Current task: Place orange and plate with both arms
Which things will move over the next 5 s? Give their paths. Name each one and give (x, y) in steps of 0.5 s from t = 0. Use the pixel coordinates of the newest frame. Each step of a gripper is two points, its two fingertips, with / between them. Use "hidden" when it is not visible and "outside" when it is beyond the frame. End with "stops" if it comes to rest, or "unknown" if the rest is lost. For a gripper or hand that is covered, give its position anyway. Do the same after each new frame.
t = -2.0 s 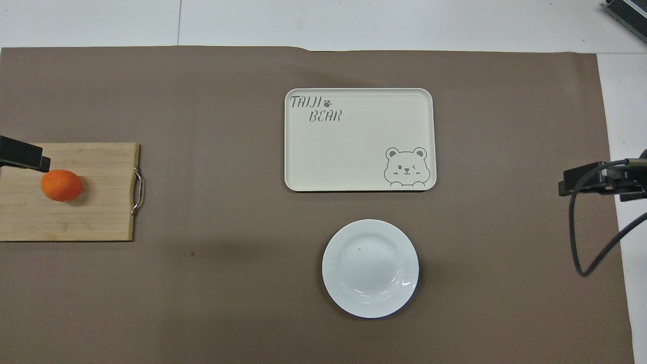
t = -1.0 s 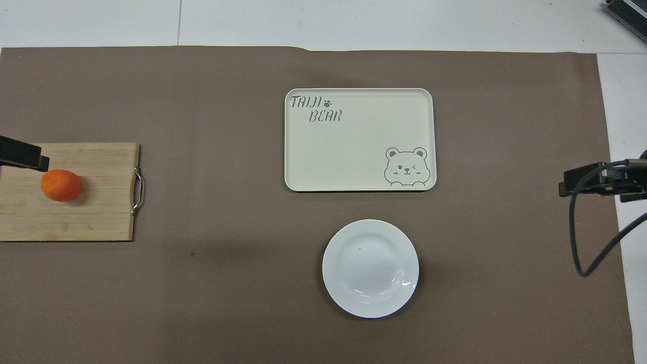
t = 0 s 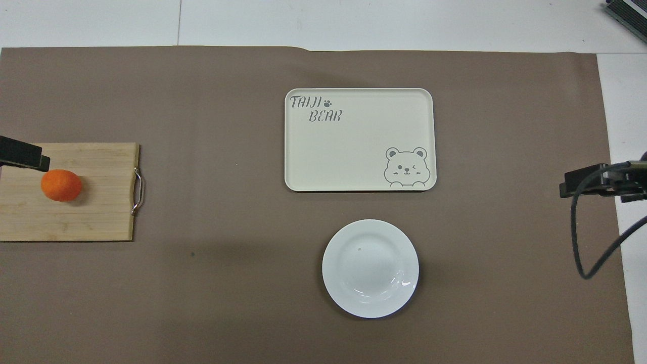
orange: (61, 185) (61, 185) (61, 185) (61, 185) (61, 185) (61, 185) (61, 185) (61, 185) (61, 184) (63, 177) (145, 170)
robot's left gripper: (41, 163)/outside (38, 159)/outside (34, 156)/outside (24, 153)/outside (7, 152)/outside (16, 163)/outside (61, 170)/(21, 169) (70, 173)/(32, 172) (74, 177)/(39, 176) (75, 168)/(46, 166) (158, 162)/(129, 154)

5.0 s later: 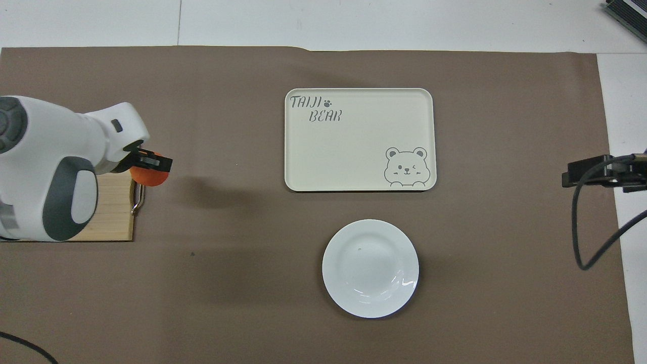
orange: (150, 170) (251, 202) hidden hidden (357, 266) stops
robot's left gripper: (164, 163)/(135, 155) (265, 193)/(236, 185) (351, 251)/(324, 239) (377, 264)/(345, 251) (348, 233)/(310, 223) (238, 183)/(196, 173) (126, 167)/(72, 159) (73, 165)/(15, 155) (75, 174)/(19, 164) (68, 173)/(11, 164) (70, 172)/(12, 164)
robot's right gripper: (624, 186)/(567, 180) (624, 186)/(567, 180) (618, 186)/(562, 182) (574, 188)/(528, 191) (528, 206)/(493, 212) (501, 223)/(470, 230) (479, 236)/(454, 242) (452, 252)/(431, 254) (429, 268)/(410, 267) (417, 276)/(397, 274) (409, 278)/(399, 277)

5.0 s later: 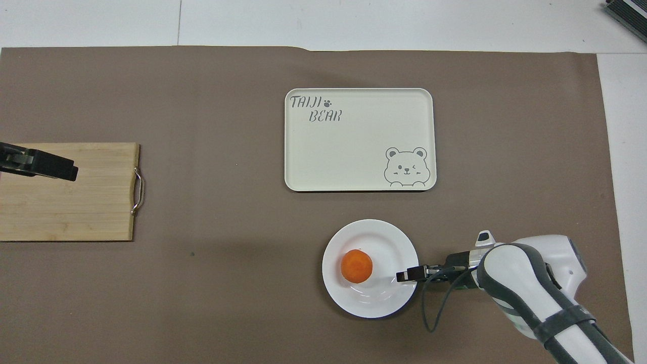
orange: (357, 266) (351, 264) (339, 254) (344, 222) (350, 189) (349, 128) (339, 117) (335, 127) (337, 135) (344, 141) (344, 141)
white round plate: (370, 268) (366, 266) (363, 253) (367, 225) (371, 196) (367, 140) (357, 124) (351, 135) (354, 142) (361, 146) (361, 146)
robot's right gripper: (410, 277)/(398, 276) (404, 274)/(402, 274) (402, 253)/(401, 253) (404, 231)/(403, 230) (414, 189)/(413, 189) (407, 146)/(407, 145) (394, 134)/(393, 134) (388, 145)/(387, 145) (389, 149)/(388, 148) (422, 151)/(407, 147) (492, 132)/(456, 130)

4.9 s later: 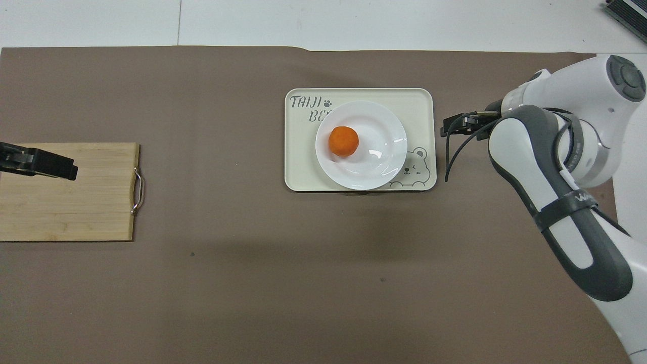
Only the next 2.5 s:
robot's right gripper: (476, 137)/(443, 133) (528, 142)/(488, 139) (590, 156)/(544, 147) (636, 187)/(581, 178) (646, 206)/(589, 199) (643, 194)/(586, 188)

